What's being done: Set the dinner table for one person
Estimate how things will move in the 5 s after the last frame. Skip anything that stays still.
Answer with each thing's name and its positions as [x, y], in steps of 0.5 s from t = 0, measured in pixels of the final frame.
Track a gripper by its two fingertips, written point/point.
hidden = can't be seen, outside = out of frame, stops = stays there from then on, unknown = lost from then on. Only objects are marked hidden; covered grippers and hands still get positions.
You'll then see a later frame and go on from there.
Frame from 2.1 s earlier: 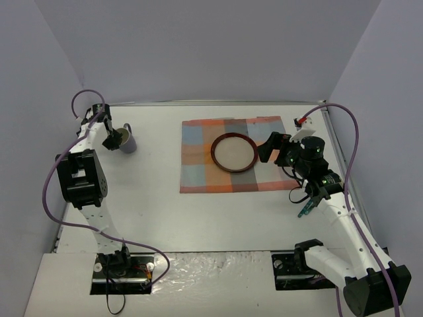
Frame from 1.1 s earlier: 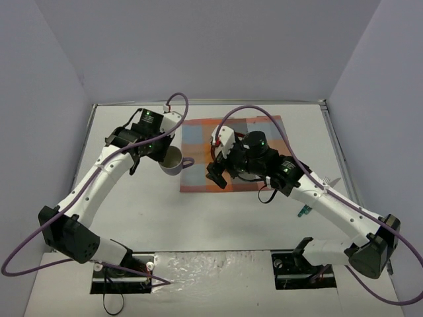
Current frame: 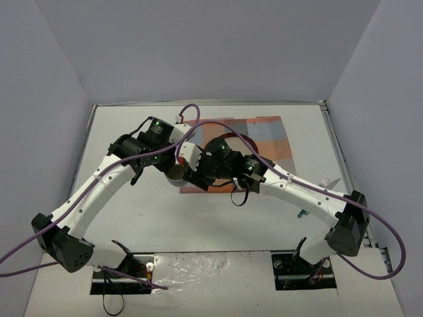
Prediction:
purple mug: [178, 172] [178, 174] [180, 176] [201, 170] [230, 156] [266, 119] [277, 118] [274, 119] stops
robot's left gripper: [171, 165]/[172, 165] [172, 166]/[172, 166] [171, 164]/[175, 167] [160, 155]/[174, 164] [139, 158]/[161, 164] [127, 162]/[151, 164] [121, 161]/[146, 163] stops
robot's right gripper: [190, 181]/[194, 168] [190, 179]/[191, 175] [194, 181]/[194, 179] [211, 186]/[211, 184] [239, 164]/[240, 162] [272, 127]/[273, 126] [281, 124]/[282, 124] [279, 124]/[280, 123] [277, 125]/[279, 124] [274, 130]/[284, 124] [297, 114]/[320, 115]

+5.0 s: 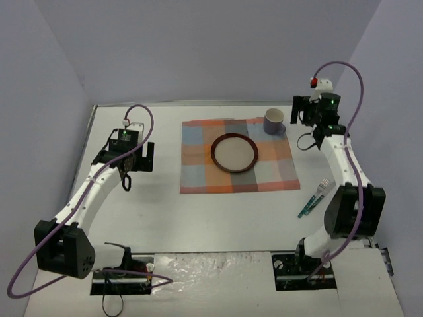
fork with green handle: [313, 197] [313, 197] [313, 197] [313, 197] [313, 197] [312, 196] [308, 187] [293, 155] [223, 146] [200, 164] [200, 164]
robot's right gripper: [294, 113]/[317, 113] [302, 169]/[320, 181] [307, 185]/[321, 197] [308, 189]/[318, 198] [309, 191]/[315, 196] [310, 189]/[314, 193] [313, 189]/[313, 189] [301, 150]/[301, 150] [222, 138]/[223, 138] [198, 157]/[198, 157] [199, 159]/[200, 159]

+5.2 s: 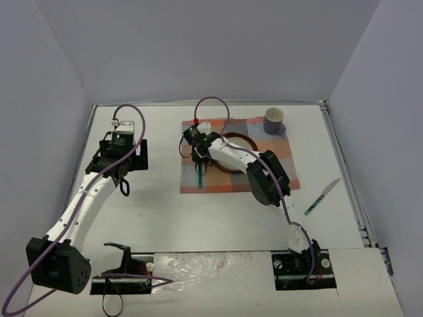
knife with green handle: [323, 196] [323, 196] [323, 196] [323, 196] hidden [323, 196] [323, 196] [322, 195] [319, 192] [303, 176] [280, 159]
robot's right gripper: [198, 160]/[199, 160] [198, 160]/[199, 160] [198, 160]/[199, 160] [192, 155]/[205, 155] [259, 126]/[281, 136] [308, 172]/[323, 186] [307, 189]/[320, 202] [314, 190]/[322, 198] [318, 192]/[319, 193] [304, 166]/[305, 166] [273, 160]/[274, 160]

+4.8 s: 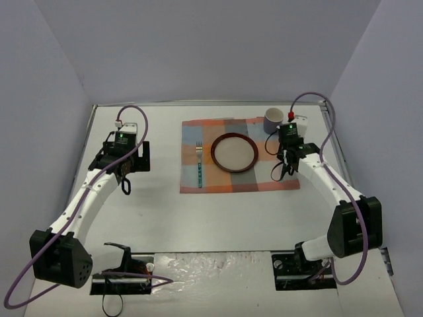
knife with green handle: [288, 157] [272, 161] stops
robot's left gripper: [118, 165]/[142, 164] [117, 164]/[141, 164] [116, 164]/[141, 164] [116, 165]/[141, 164] [116, 165]/[141, 164] [116, 165]/[141, 164] [116, 165]/[141, 164] [116, 165]/[141, 164] [116, 165]/[141, 164] [101, 160]/[129, 156] [87, 180]/[116, 174]
robot's right gripper: [286, 155]/[287, 155] [271, 161]/[272, 161] [267, 164]/[268, 164] [269, 161]/[270, 161] [269, 161]/[270, 161] [269, 162]/[270, 162] [269, 162]/[270, 161] [269, 161]/[271, 161] [267, 153]/[277, 152] [294, 122]/[322, 125] [330, 154]/[360, 165]

